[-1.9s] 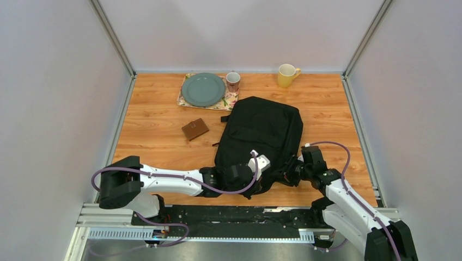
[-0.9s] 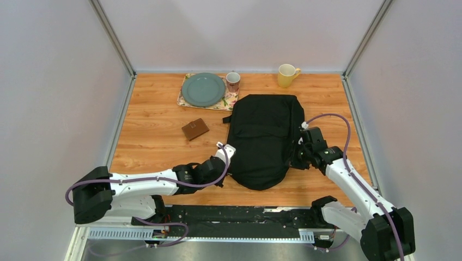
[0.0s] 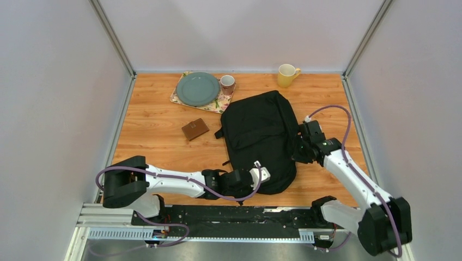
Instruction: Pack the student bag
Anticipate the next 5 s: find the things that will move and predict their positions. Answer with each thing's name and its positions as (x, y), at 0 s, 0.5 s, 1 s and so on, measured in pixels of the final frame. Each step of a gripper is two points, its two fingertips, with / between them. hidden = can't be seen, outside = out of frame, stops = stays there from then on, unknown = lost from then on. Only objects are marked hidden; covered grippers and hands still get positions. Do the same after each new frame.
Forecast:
black backpack: (261, 141) (268, 146) (258, 141) (258, 141) (258, 141) (259, 140) (260, 140) (259, 144) (259, 148) stops
robot's left gripper: (252, 196)/(252, 196) (256, 200)/(256, 200) (245, 187)/(245, 187) (253, 184)/(253, 184) (253, 184)/(253, 184) (251, 183)/(251, 183) (225, 163)/(225, 163) (223, 151)/(223, 151) (207, 142)/(220, 148) (221, 133)/(234, 139) (219, 152)/(232, 157)
robot's right gripper: (293, 158)/(293, 158) (299, 165)/(299, 165) (287, 151)/(296, 154) (279, 170)/(291, 179) (268, 172)/(278, 184) (274, 180)/(274, 180) (278, 176)/(278, 177) (279, 177)/(280, 177) (262, 190)/(273, 193) (288, 141)/(303, 147) (275, 131)/(285, 133)

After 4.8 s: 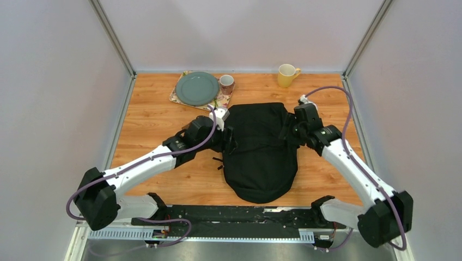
black backpack: (260, 151) (260, 151) (260, 151) (259, 151) (256, 151) (253, 151) (252, 151) (250, 151) (248, 152) (247, 153) (251, 154)
robot's left gripper: (224, 139)/(237, 145) (234, 134)/(247, 139) (262, 125)/(274, 127) (269, 132)/(281, 134) (267, 132)/(278, 134) (265, 133)/(274, 136) (264, 136)/(272, 139) (262, 141)/(268, 143) (266, 144)/(266, 144) (263, 144)/(263, 144) (248, 141)/(248, 141)
robot's right gripper: (279, 135)/(290, 138) (289, 128)/(301, 133) (292, 140)/(303, 147) (286, 143)/(294, 151) (282, 148)/(289, 153) (278, 149)/(284, 153) (275, 151)/(282, 154) (274, 154)/(281, 156) (275, 154)/(281, 156) (276, 156)/(280, 158) (285, 148)/(285, 148)

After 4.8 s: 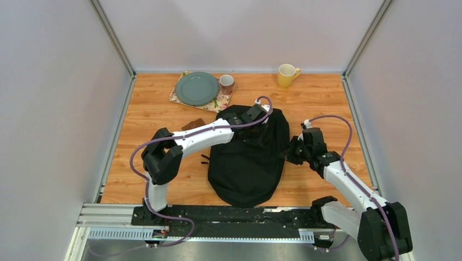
black backpack: (248, 154) (257, 155) (261, 155) (261, 155) (261, 155) (260, 155) (258, 157) stops
robot's left gripper: (260, 143)/(260, 143) (224, 148)/(224, 148) (245, 137)/(251, 139) (267, 138)/(274, 140) (266, 140)/(273, 141) (268, 137)/(275, 138) (269, 139)/(277, 140) (272, 141)/(274, 141) (271, 144)/(273, 144) (267, 146)/(267, 146) (238, 143)/(238, 143)
robot's right gripper: (280, 155)/(280, 155) (294, 149)/(294, 149) (289, 138)/(298, 143) (279, 140)/(286, 144) (278, 142)/(285, 147) (281, 146)/(281, 146) (279, 147)/(279, 147) (278, 149)/(278, 149) (276, 151)/(276, 151) (278, 153)/(278, 153) (280, 154)/(280, 154)

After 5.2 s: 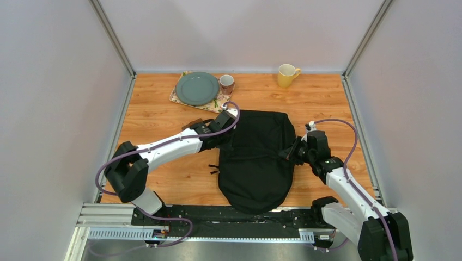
robot's left gripper: (230, 144)/(230, 144) (211, 145)/(224, 147) (181, 140)/(193, 136) (182, 140)/(193, 133) (186, 135)/(195, 128) (189, 135)/(198, 128) (192, 134)/(196, 131) (193, 133)/(193, 133) (186, 127)/(186, 127) (189, 132)/(189, 132) (194, 134)/(194, 134)
robot's right gripper: (280, 154)/(280, 154) (280, 146)/(289, 151) (259, 134)/(270, 137) (218, 123)/(230, 124) (201, 111)/(212, 112) (199, 119)/(211, 120) (208, 122)/(210, 122) (205, 120)/(208, 120) (207, 119)/(217, 119) (204, 148)/(212, 150) (202, 137)/(209, 141)

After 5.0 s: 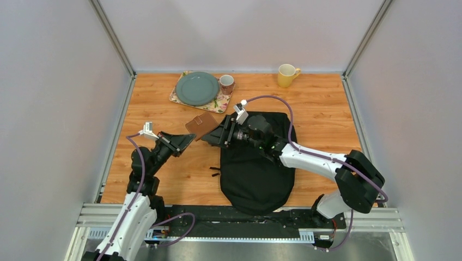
brown wallet: (201, 125) (201, 125) (202, 127) (215, 127) (266, 126) (298, 135) (304, 139) (300, 141) (296, 143) (281, 151) (261, 153)
robot's left gripper: (194, 134)/(194, 134) (193, 134)/(193, 134) (194, 136)/(194, 136) (196, 139)/(196, 137) (214, 136)/(222, 135) (236, 123)/(246, 132) (238, 132)/(245, 144) (245, 143)/(250, 156) (245, 141)/(252, 151) (249, 142)/(249, 142) (251, 140)/(251, 140)
robot's right gripper: (202, 137)/(209, 141) (201, 134)/(207, 138) (201, 131)/(206, 135) (205, 131)/(205, 131) (253, 128)/(254, 128) (301, 140)/(302, 140) (301, 143)/(302, 144) (297, 146)/(298, 147) (294, 148)/(294, 148) (283, 153)/(284, 154) (258, 158)/(258, 159)

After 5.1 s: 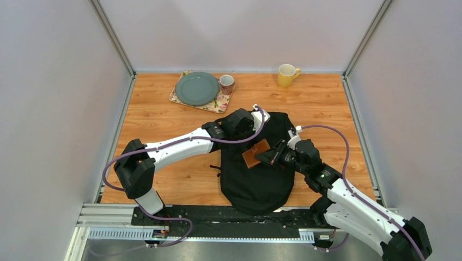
black backpack: (257, 161) (254, 162) (253, 161) (253, 161) (253, 161) (254, 159) (255, 157) (254, 155) (252, 153) stops
robot's left gripper: (251, 140)/(251, 140) (249, 139)/(249, 139) (249, 138)/(249, 138) (248, 138)/(248, 138) (248, 142)/(248, 142) (249, 142)/(249, 142) (245, 141)/(245, 141) (240, 142)/(240, 142) (238, 143)/(238, 143) (233, 143)/(234, 144) (233, 143)/(242, 149)
robot's right gripper: (255, 157)/(255, 158) (249, 156)/(249, 156) (249, 158)/(249, 158) (247, 163)/(248, 163) (256, 147)/(256, 148) (252, 139)/(252, 139) (242, 133)/(243, 135) (245, 136)/(245, 137) (237, 131)/(237, 131) (242, 133)/(246, 136) (265, 133)/(271, 137)

